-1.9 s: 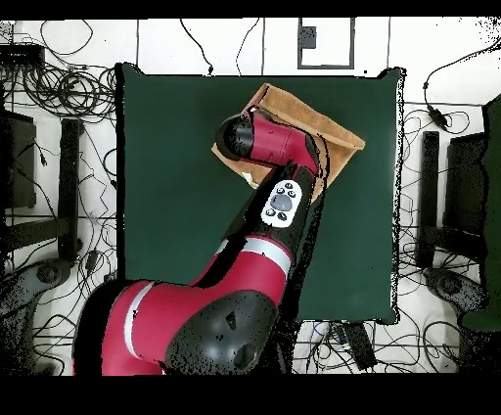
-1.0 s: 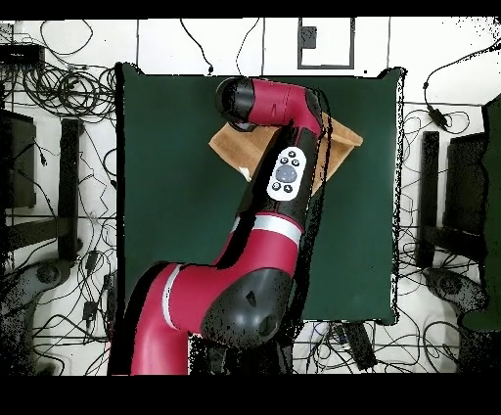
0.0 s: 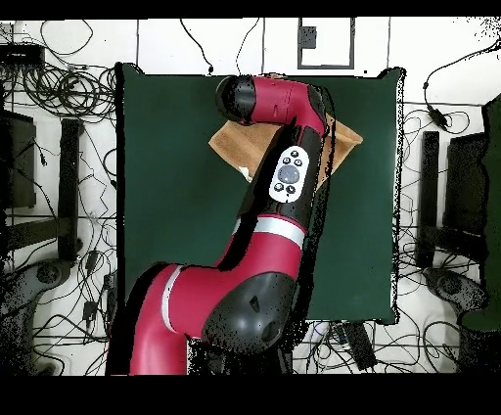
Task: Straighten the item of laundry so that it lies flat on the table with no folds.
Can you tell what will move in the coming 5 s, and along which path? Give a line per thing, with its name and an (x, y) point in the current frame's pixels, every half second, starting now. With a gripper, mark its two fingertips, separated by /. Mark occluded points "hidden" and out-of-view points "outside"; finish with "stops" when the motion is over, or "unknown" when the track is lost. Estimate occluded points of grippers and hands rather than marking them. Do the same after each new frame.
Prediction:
tan towel: (285, 142) (284, 141) (284, 139) (283, 135) (283, 129) stops
gripper: (268, 89)/(281, 97) (276, 79)/(289, 87) (284, 75)/(284, 75) (286, 69)/(286, 69) (294, 64)/(294, 64) (286, 55)/(297, 65) (285, 57)/(296, 66) (285, 57)/(296, 65) (286, 57)/(298, 64) (287, 58)/(301, 65) (293, 49)/(307, 56)

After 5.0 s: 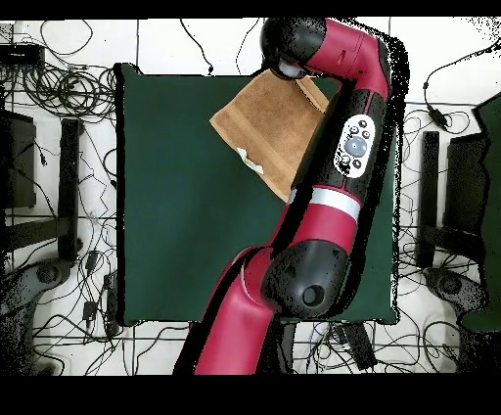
tan towel: (283, 128) (283, 128) (283, 128) (283, 128) (283, 128) (284, 127) (286, 125) (295, 119) (300, 115) stops
gripper: (294, 50)/(309, 57) (295, 62)/(309, 69) (290, 83)/(304, 91) (287, 92)/(301, 100) (285, 102)/(298, 109) (290, 98)/(303, 106) (296, 92)/(308, 100) (309, 81)/(321, 90) (311, 78)/(323, 86) (310, 78)/(322, 86) (299, 88)/(312, 96)

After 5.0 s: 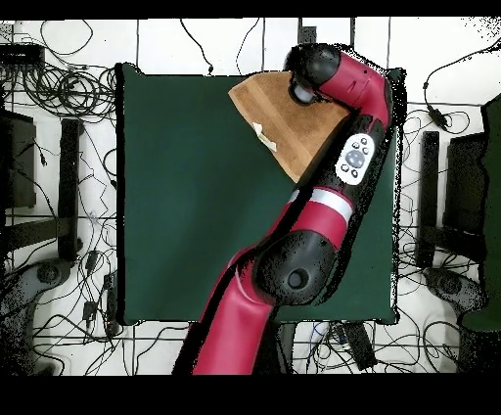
tan towel: (300, 115) (300, 115) (300, 115) (300, 115) (300, 115) (300, 115) (300, 115) (300, 115) (300, 115) (297, 116) (288, 119)
gripper: (306, 83)/(318, 91) (273, 99)/(285, 107) (246, 108)/(259, 115) (258, 113)/(271, 120) (266, 109)/(279, 117) (275, 88)/(287, 97) (290, 73)/(303, 82) (301, 87)/(314, 95) (299, 93)/(311, 101) (296, 93)/(308, 102) (283, 103)/(295, 111)

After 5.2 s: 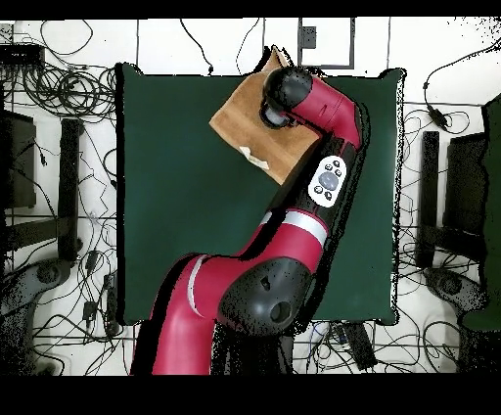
tan towel: (283, 120) (279, 120) (279, 120) (279, 120) (279, 122) (277, 134) (273, 151) (274, 155) stops
gripper: (275, 111)/(287, 120) (246, 144)/(258, 153) (235, 153)/(247, 161) (236, 152)/(248, 160) (235, 153)/(247, 162) (242, 167)/(254, 178) (246, 189)/(257, 201) (238, 210)/(249, 224) (226, 219)/(238, 232) (266, 175)/(278, 189) (308, 145)/(320, 157)

